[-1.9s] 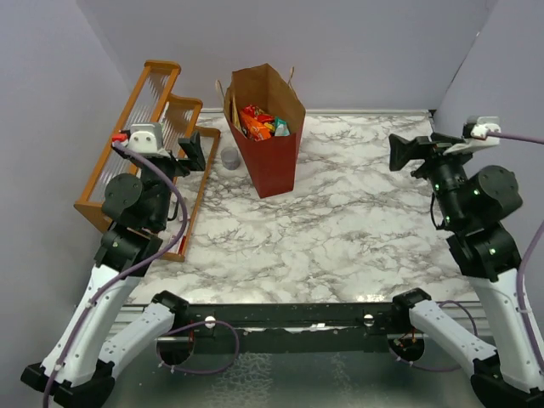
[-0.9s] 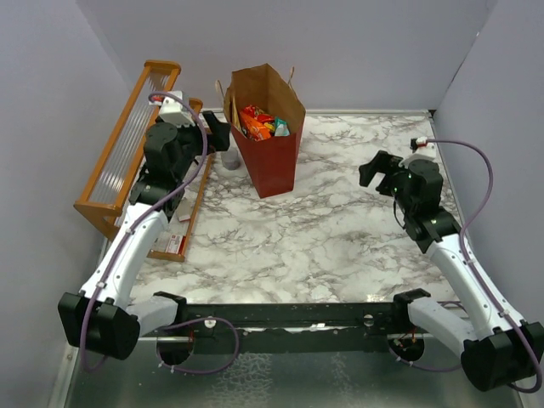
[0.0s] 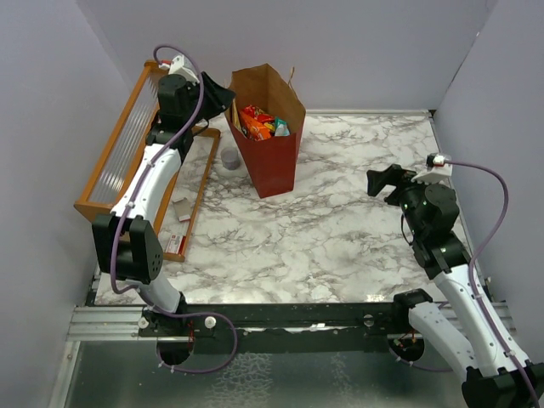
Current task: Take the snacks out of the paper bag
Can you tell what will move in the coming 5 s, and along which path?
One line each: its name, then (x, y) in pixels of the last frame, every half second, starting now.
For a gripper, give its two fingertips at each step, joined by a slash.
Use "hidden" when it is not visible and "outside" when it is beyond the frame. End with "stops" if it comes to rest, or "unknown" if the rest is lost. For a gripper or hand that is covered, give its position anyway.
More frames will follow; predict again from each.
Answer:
red paper bag: (266, 129) (266, 129) (266, 129) (266, 129) (266, 129) (262, 131) (254, 152) (249, 168) (260, 175) (265, 180) (268, 186)
red Doritos bag: (247, 127) (247, 127) (247, 127) (247, 127) (247, 127) (246, 130) (242, 149) (238, 163) (248, 171) (256, 176) (267, 181)
gold and teal chip bag: (236, 117) (236, 117) (236, 117) (236, 117) (236, 117) (236, 121) (232, 137) (229, 151) (245, 153) (257, 159) (269, 163)
orange snack packet: (256, 127) (256, 127) (256, 127) (256, 127) (256, 127) (254, 128) (250, 147) (246, 164) (255, 169) (263, 173) (272, 177)
small red snack packet: (258, 115) (258, 115) (258, 115) (258, 115) (258, 115) (261, 116) (262, 138) (264, 151) (271, 155) (276, 159) hidden
teal snack packet: (281, 128) (281, 128) (281, 128) (281, 128) (281, 128) (280, 133) (274, 160) (264, 185) (267, 194) (272, 197) (278, 202)
robot's left gripper: (226, 95)/(232, 92) (227, 91)/(231, 88) (233, 90)/(233, 90) (231, 97)/(231, 97) (225, 100)/(225, 100) (225, 92)/(225, 92) (221, 103)/(221, 103) (219, 108)/(219, 108) (261, 124)/(261, 124) (273, 135)/(273, 135) (272, 144)/(272, 144)
robot's right gripper: (373, 169)/(400, 175) (372, 169)/(399, 175) (339, 151)/(364, 149) (302, 93)/(315, 88) (279, 92)/(285, 86) (284, 94)/(284, 94) (292, 134)/(292, 134) (282, 164)/(283, 163) (302, 181)/(306, 178) (326, 163)/(348, 155) (276, 158)/(286, 158)

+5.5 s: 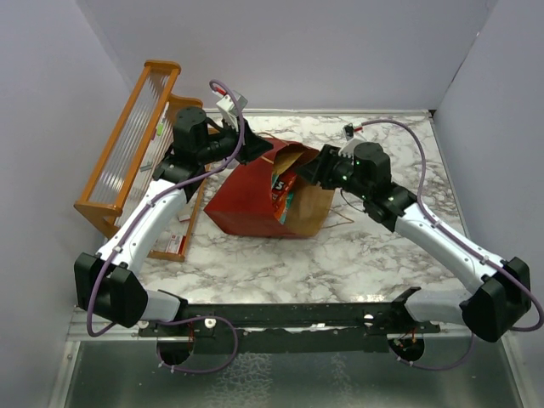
red Doritos bag: (280, 187) (278, 188) (278, 188) (280, 187) (288, 185) (310, 180) (366, 172) (389, 152) (387, 136) (385, 141) (383, 149)
robot's right gripper: (297, 169)/(307, 170) (279, 187)/(287, 189) (271, 193)/(280, 197) (272, 188)/(274, 189) (280, 188)/(280, 188) (310, 181)/(310, 181) (373, 159)/(373, 159) (394, 131)/(394, 131) (391, 115)/(391, 115) (389, 155)/(389, 155) (389, 163)/(392, 168)

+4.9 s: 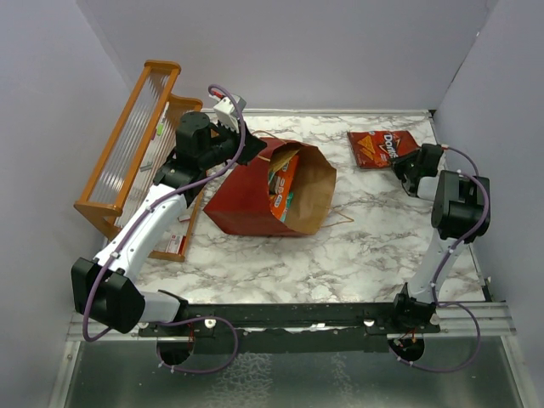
gold and teal chip bag: (280, 168) (280, 168) (280, 168) (280, 168) (280, 169) (280, 170) (284, 172) (291, 178) (314, 177) (365, 168) (417, 154)
robot's right gripper: (390, 161)/(391, 163) (396, 168)/(400, 174) (352, 177)/(361, 179) (289, 183)/(299, 187) (273, 171)/(283, 179) (258, 173)/(265, 180) (265, 178)/(265, 178) (278, 180)/(278, 180) (305, 173)/(305, 173) (353, 163)/(353, 163) (407, 144)/(407, 144)

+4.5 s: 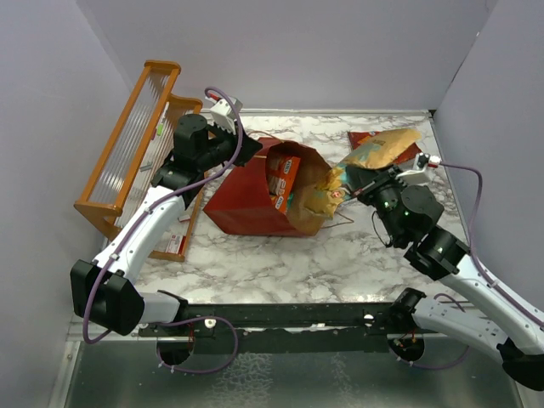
gold and teal chip bag: (362, 168) (418, 153) (396, 176) (392, 191) (391, 194) (391, 196) (392, 198) (393, 200) (393, 203) stops
robot's right gripper: (350, 165)/(350, 165) (404, 144)/(404, 144) (412, 163)/(412, 163) (406, 191)/(406, 191) (401, 208)/(401, 208) (399, 200)/(401, 208) (408, 200)/(417, 217) (394, 177)/(407, 191) (372, 207)/(383, 220) (380, 180)/(393, 191) (301, 188)/(313, 186)

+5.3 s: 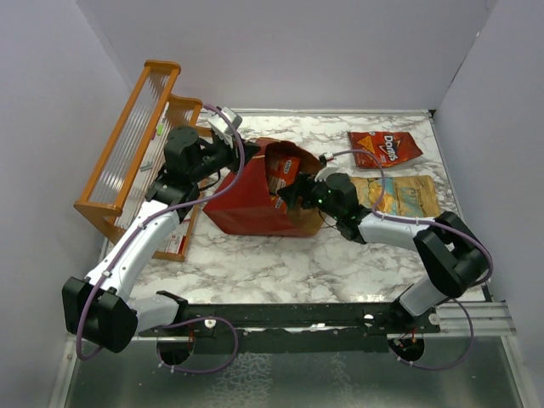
orange snack packet: (283, 175) (284, 176) (283, 177) (285, 170) (294, 169) (361, 168) (379, 158) (376, 147) stops
robot's right gripper: (280, 189)/(296, 189) (278, 178)/(291, 179) (281, 177)/(281, 177) (278, 166)/(278, 166) (296, 167)/(296, 167) (358, 169)/(358, 169) (377, 153)/(377, 153) (381, 131)/(381, 131) (383, 117)/(383, 117) (380, 155)/(380, 155) (384, 152)/(388, 160)

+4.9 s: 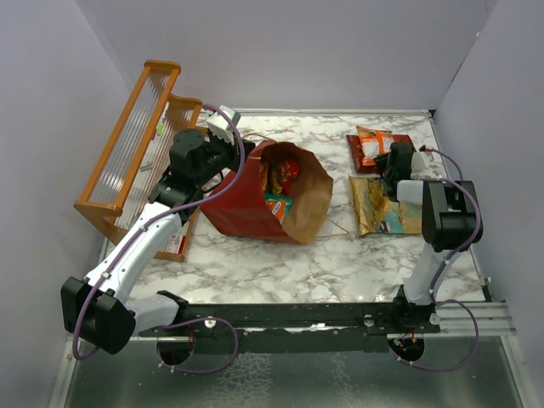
red paper bag: (269, 194) (269, 194) (269, 194) (268, 194) (268, 194) (268, 194) (268, 194) (266, 199) (262, 215) (263, 221) (264, 222)
small red snack packet: (289, 173) (289, 173) (289, 173) (290, 173) (290, 173) (289, 171) (287, 164) (323, 169) (360, 160) (374, 159) hidden
teal snack packet: (278, 206) (278, 206) (278, 206) (278, 206) (278, 206) (278, 206) (278, 206) (273, 211) (257, 228) (254, 233) (254, 233)
robot's left gripper: (253, 142)/(253, 142) (253, 142)/(253, 142) (254, 144)/(254, 144) (257, 144)/(257, 144) (258, 145)/(258, 145) (259, 145)/(259, 145) (257, 144)/(257, 144) (256, 146)/(256, 146) (243, 172)/(243, 172) (240, 174)/(240, 174) (237, 178)/(237, 178)
robot's right gripper: (381, 156)/(384, 163) (373, 154)/(383, 162) (291, 188)/(304, 182) (284, 181)/(297, 181) (286, 173)/(297, 175) (289, 169)/(292, 169) (293, 162)/(293, 162) (332, 177)/(332, 177) (363, 166)/(363, 166) (392, 170)/(392, 170) (411, 180)/(411, 180)

